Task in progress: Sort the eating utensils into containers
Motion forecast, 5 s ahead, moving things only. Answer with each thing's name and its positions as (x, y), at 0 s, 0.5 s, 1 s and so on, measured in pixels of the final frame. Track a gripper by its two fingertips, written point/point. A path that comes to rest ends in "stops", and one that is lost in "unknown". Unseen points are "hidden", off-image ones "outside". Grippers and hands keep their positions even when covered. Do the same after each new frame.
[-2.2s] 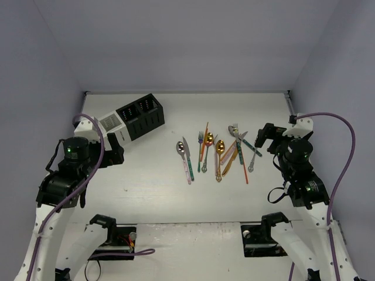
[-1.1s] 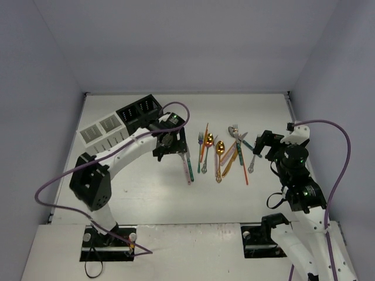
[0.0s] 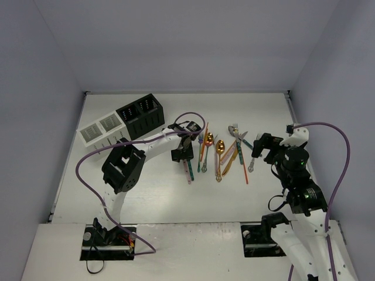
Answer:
pink-handled silver spoon: (184, 161) (181, 160) (172, 130) hidden hidden hidden hidden (151, 98) stops
iridescent ornate spoon: (207, 150) (207, 150) (207, 150) (207, 150) (207, 150) (207, 150) (207, 150) (207, 150) (207, 150) (207, 151) (204, 138)
robot's left gripper: (178, 161)/(186, 160) (179, 160)/(181, 160) (170, 116)/(173, 116) (149, 80)/(152, 80) (145, 82)/(147, 82) (147, 98)/(152, 98) (161, 98)/(173, 99) (203, 139)/(214, 141) (203, 151)/(208, 152) stops
robot's right gripper: (255, 141)/(279, 145) (251, 144)/(275, 146) (246, 147)/(270, 146) (248, 143)/(273, 144) (248, 142)/(273, 144) (247, 144)/(272, 145) (245, 144)/(270, 145) (247, 145)/(272, 146) (248, 147)/(273, 149) stops

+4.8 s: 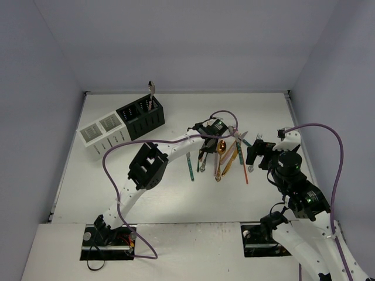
iridescent ornate spoon: (207, 151) (200, 123) (170, 81) (153, 77) (153, 89) hidden hidden hidden hidden (146, 101) (146, 101)
robot's left gripper: (206, 151)/(208, 151) (202, 133)/(204, 133) (163, 75)/(165, 75) (150, 77)/(151, 77) (149, 88)/(152, 88) (153, 84)/(165, 86) (152, 103)/(164, 105) (149, 103)/(161, 104) (145, 105)/(157, 104) (179, 124)/(191, 124) (196, 138)/(207, 139)
robot's right gripper: (248, 148)/(273, 149) (250, 147)/(275, 149) (250, 144)/(276, 147) (250, 144)/(275, 147) (250, 144)/(275, 147) (250, 145)/(276, 146) (246, 146)/(271, 146) (242, 146)/(266, 144) (238, 146)/(263, 143) (239, 145)/(263, 145) (246, 145)/(266, 149)

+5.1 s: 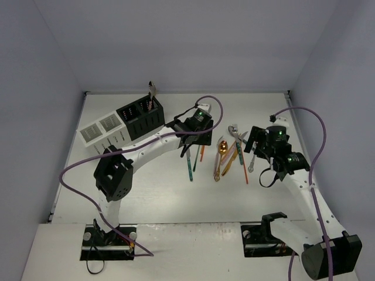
gold ornate spoon: (220, 159) (220, 159) (220, 159) (220, 159) (220, 159) (220, 159) (220, 159) (216, 157) (202, 138) (164, 87) (146, 72)
robot's left gripper: (199, 140)/(208, 141) (218, 158)/(222, 159) (215, 160)/(219, 161) (206, 155)/(210, 156) (213, 144)/(218, 145) (217, 154)/(222, 155) (215, 156)/(221, 158) (216, 157)/(217, 158) (211, 135)/(213, 136) (164, 83)/(166, 83) (147, 68)/(148, 69)

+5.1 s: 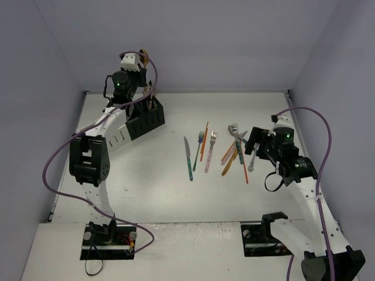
gold ornate spoon: (144, 71) (148, 87) (149, 98) (149, 98) (149, 98) (149, 98) (149, 98) (149, 98) (149, 98) hidden hidden
green-handled silver spoon: (244, 141) (244, 141) (244, 141) (244, 141) (244, 141) (244, 141) (246, 140) (247, 129) (227, 122) (186, 119) (182, 125)
silver ornate fork: (255, 153) (255, 153) (255, 153) (255, 153) (255, 153) (255, 153) (254, 154) (254, 150) (248, 157) stops
robot's left gripper: (145, 70)/(147, 70) (148, 86)/(149, 86) (144, 90)/(150, 91) (141, 88)/(158, 88) (147, 130)/(163, 133) (144, 133)/(160, 138) (143, 134)/(160, 139) (143, 133)/(160, 138) (146, 129)/(163, 133) (157, 116)/(173, 118) (166, 109)/(175, 109)
robot's right gripper: (247, 145)/(268, 149) (249, 145)/(270, 149) (249, 145)/(270, 149) (244, 139)/(264, 141) (246, 141)/(255, 141) (242, 144)/(251, 142) (247, 142)/(249, 141) (247, 131)/(249, 131) (222, 125)/(224, 125) (186, 122)/(188, 121) (182, 127)/(184, 126)

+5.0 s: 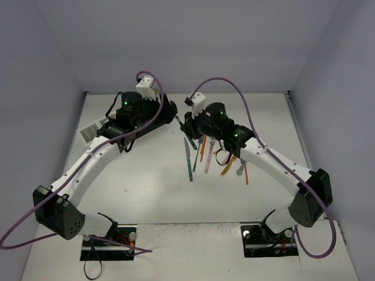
pink-handled silver spoon: hidden hidden hidden (151, 98) (151, 98) (151, 98) (151, 98) (151, 98) (174, 106) (193, 112) (203, 115)
gold ornate spoon: hidden hidden hidden (149, 98) (149, 98) (149, 98) (149, 98) (149, 98) (171, 102) (192, 106) (202, 108)
green-handled silver spoon: (182, 125) (182, 123) (173, 113) (149, 88) (145, 90) hidden hidden hidden (171, 102) (191, 105) (202, 107)
black utensil caddy: (141, 117) (141, 117) (141, 117) (141, 117) (141, 117) (141, 117) (141, 117) (141, 117) (157, 118) (173, 120) (182, 121)
robot's left gripper: (164, 109)/(176, 110) (173, 103)/(175, 103) (166, 100)/(168, 100) (136, 65)/(138, 65) (142, 79)/(144, 80) (137, 80)/(148, 85) (130, 92)/(143, 92) (134, 112)/(144, 110) (154, 111)/(157, 110) (180, 114)/(185, 115) (157, 88)/(172, 90)
robot's right gripper: (182, 127)/(184, 125) (181, 126)/(183, 124) (176, 130)/(192, 118) (200, 127)/(220, 117) (211, 134)/(232, 125) (211, 138)/(233, 130) (211, 143)/(232, 135) (212, 146)/(232, 138) (213, 147)/(233, 139) (215, 149)/(235, 142) (214, 150)/(235, 143)

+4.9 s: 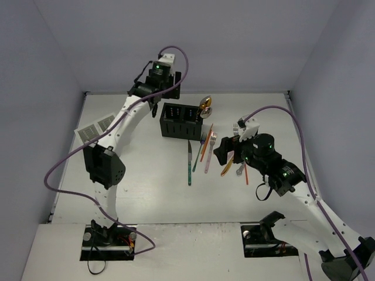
iridescent ornate spoon: hidden (146, 101) (146, 101) (146, 101) (145, 105) (153, 138) (156, 143) (155, 142) (154, 138) (163, 94) (178, 90)
robot's left gripper: (160, 90)/(175, 92) (137, 92)/(150, 94) (138, 99)/(149, 100) (138, 108)/(146, 108) (141, 114)/(142, 114) (149, 148)/(151, 148) (149, 141)/(155, 141) (152, 145)/(155, 145) (150, 142)/(151, 142) (157, 94)/(159, 94) (190, 89)/(192, 90)
robot's right gripper: (214, 150)/(235, 143) (211, 151)/(231, 143) (209, 152)/(228, 146) (208, 153)/(227, 147) (208, 153)/(227, 147) (210, 152)/(230, 144) (213, 153)/(233, 145) (214, 153)/(234, 146) (214, 154)/(233, 146) (216, 153)/(236, 145) (219, 153)/(239, 145)

